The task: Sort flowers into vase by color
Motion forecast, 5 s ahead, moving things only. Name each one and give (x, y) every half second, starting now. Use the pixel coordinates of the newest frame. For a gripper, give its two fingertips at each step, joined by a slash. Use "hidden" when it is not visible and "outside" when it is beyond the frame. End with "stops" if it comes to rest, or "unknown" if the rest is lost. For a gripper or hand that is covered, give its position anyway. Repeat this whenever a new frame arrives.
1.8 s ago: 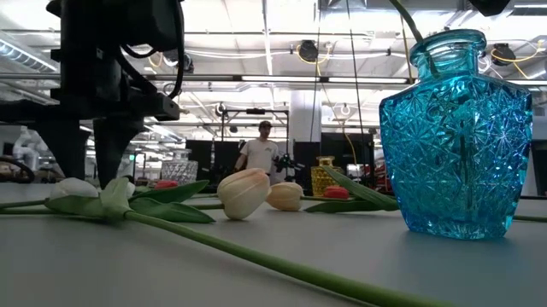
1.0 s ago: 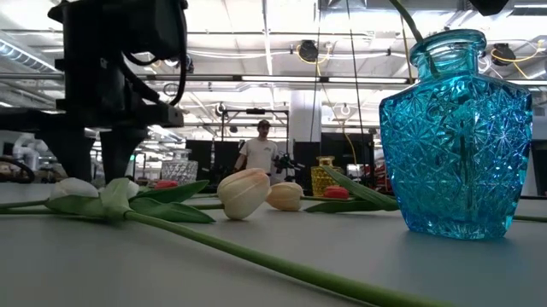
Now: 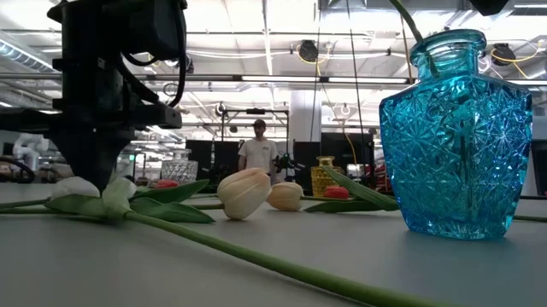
white tulip: (75, 196) (70, 193) (67, 165) (104, 105) (145, 64) (194, 30) (231, 17) hidden (293, 15) hidden hidden
robot's left gripper: (92, 198)/(94, 198) (82, 197)/(82, 197) (80, 166)/(80, 166) (120, 107)/(120, 107) (180, 49)/(180, 49) outside outside outside outside outside outside

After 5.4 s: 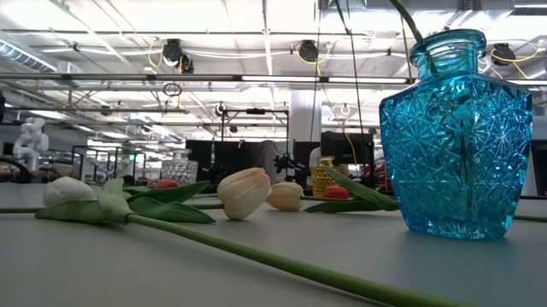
white tulip: (339, 12) (346, 11) (362, 3) (362, 6) (361, 9) (361, 12) (367, 15) (372, 17) hidden hidden (503, 19)

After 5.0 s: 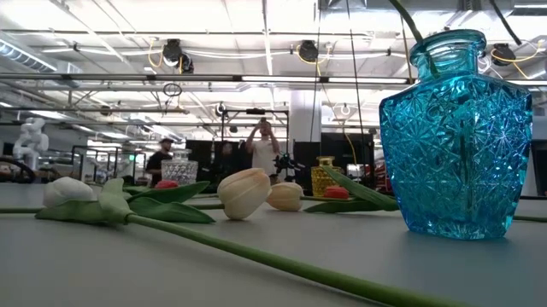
white tulip: (503, 19) (483, 19) (471, 13) (459, 9) hidden hidden hidden hidden hidden (437, 18) (440, 23)
robot's left gripper: outside (154, 8)/(161, 4) (145, 22)/(152, 16) stops

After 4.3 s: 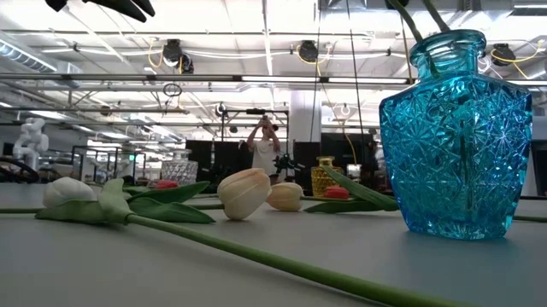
white tulip: (436, 15) (439, 21) (442, 27) (441, 34) (435, 45) (430, 55) (432, 58) (434, 63) stops
robot's left gripper: (146, 21)/(154, 16) (146, 21)/(154, 16) (147, 21)/(155, 15) (148, 20)/(155, 15) (149, 19)/(157, 14) (149, 20)/(157, 14) (148, 21)/(155, 16) (147, 23)/(154, 17) (148, 24)/(156, 18) (163, 2)/outside outside

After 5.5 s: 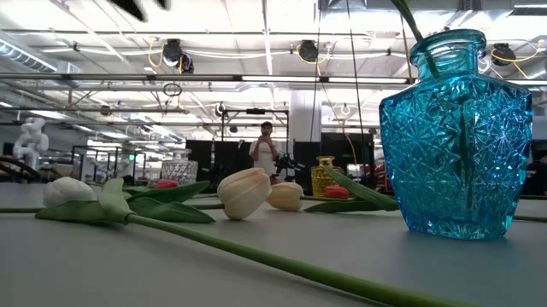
robot's left gripper: (149, 20)/(169, 9) (188, 55)/(206, 45) (138, 73)/(149, 62) (96, 83)/(75, 76) (120, 70)/(97, 62) (104, 146)/(73, 146) (137, 188)/(114, 193) (114, 188)/(87, 189) (137, 172)/(80, 168) (153, 178)/(92, 178) (152, 208)/(98, 218)

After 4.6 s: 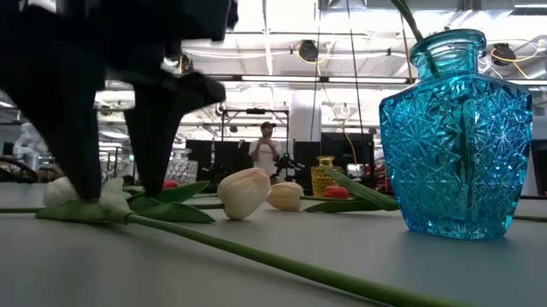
white tulip: (169, 229) (168, 230) (167, 230) (162, 232) (151, 235) (174, 230) (171, 208) (159, 150) (138, 81) (115, 11) hidden
peach tulip: (178, 203) (178, 203) (178, 203) (177, 203) (172, 202) (160, 203) stops
robot's left gripper: (148, 196)/(86, 201) (153, 207)/(100, 217) (128, 213)/(67, 219) (129, 213)/(68, 218) (107, 215)/(79, 218) (93, 216)/(92, 216) (89, 196)/(88, 196) (101, 136)/(101, 136) (89, 80)/(89, 80) (88, 9)/(88, 9) outside

